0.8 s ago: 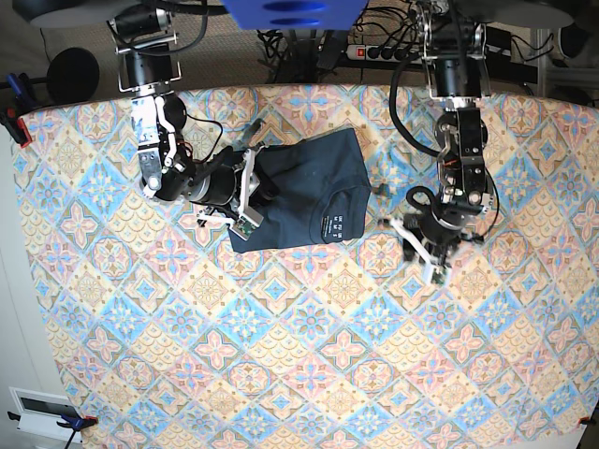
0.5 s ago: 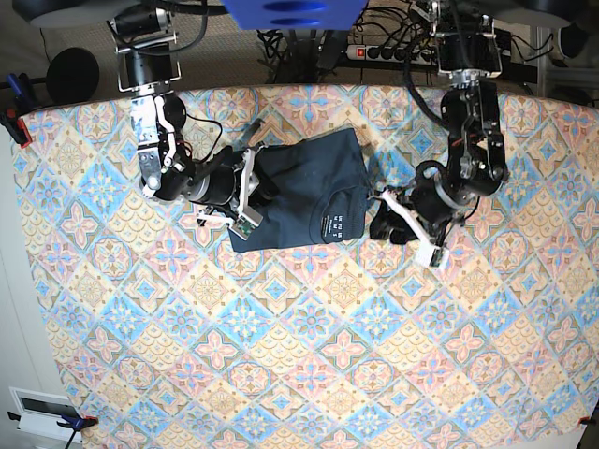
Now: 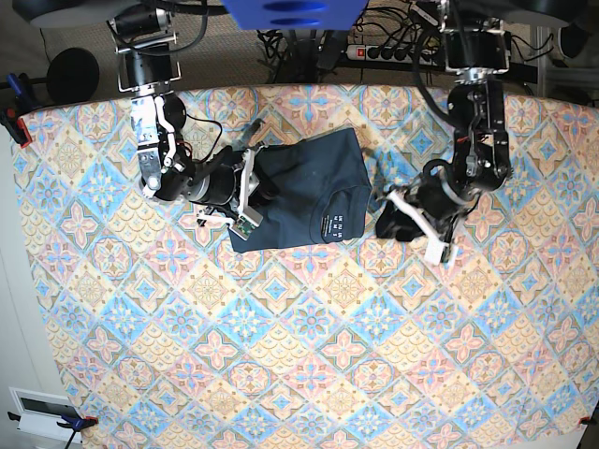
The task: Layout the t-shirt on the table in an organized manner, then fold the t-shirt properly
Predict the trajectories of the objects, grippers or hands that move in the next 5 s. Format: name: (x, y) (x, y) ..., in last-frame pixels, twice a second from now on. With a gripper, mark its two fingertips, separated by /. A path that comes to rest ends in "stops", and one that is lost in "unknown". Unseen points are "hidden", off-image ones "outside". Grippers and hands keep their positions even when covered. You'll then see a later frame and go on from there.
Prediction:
dark navy t-shirt: (295, 194) (291, 190) (290, 192) (289, 194) (284, 199) (277, 206) (271, 213) (270, 214) (270, 215) (250, 220) (203, 234)
robot's left gripper: (393, 240)/(376, 236) (354, 213)/(339, 209) (397, 226)/(381, 223) (331, 161)/(330, 161) (322, 169)/(321, 168) (309, 218)/(308, 218) (303, 250)/(302, 249) (381, 234)/(381, 234) (413, 216)/(412, 216) (412, 213)/(412, 213) (410, 218)/(409, 218)
robot's right gripper: (268, 189)/(263, 195) (266, 185)/(260, 191) (267, 228)/(263, 233) (250, 272)/(250, 272) (257, 247)/(257, 247) (224, 191)/(224, 191) (187, 197)/(187, 197) (265, 194)/(264, 194) (317, 214)/(317, 214) (302, 178)/(302, 178) (242, 194)/(242, 194)

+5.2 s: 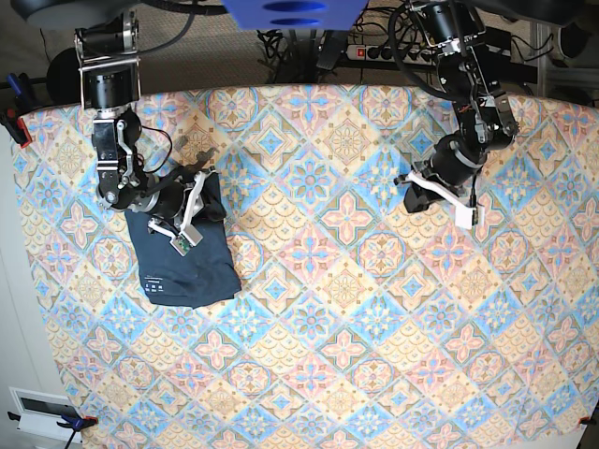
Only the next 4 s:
robot's left gripper: (408, 214)/(407, 214) (407, 204)/(406, 204) (410, 178)/(409, 178) (459, 106)/(458, 106) (520, 28)/(519, 28) (431, 21)/(431, 21) (396, 19)/(395, 19) (366, 15)/(366, 15) (346, 29)/(345, 29)
robot's right gripper: (218, 208)/(218, 208) (216, 230)/(216, 230) (162, 179)/(162, 179) (128, 117)/(128, 117) (133, 17)/(133, 17) (162, 14)/(162, 14) (188, 18)/(188, 18) (198, 24)/(198, 24) (185, 29)/(185, 29)

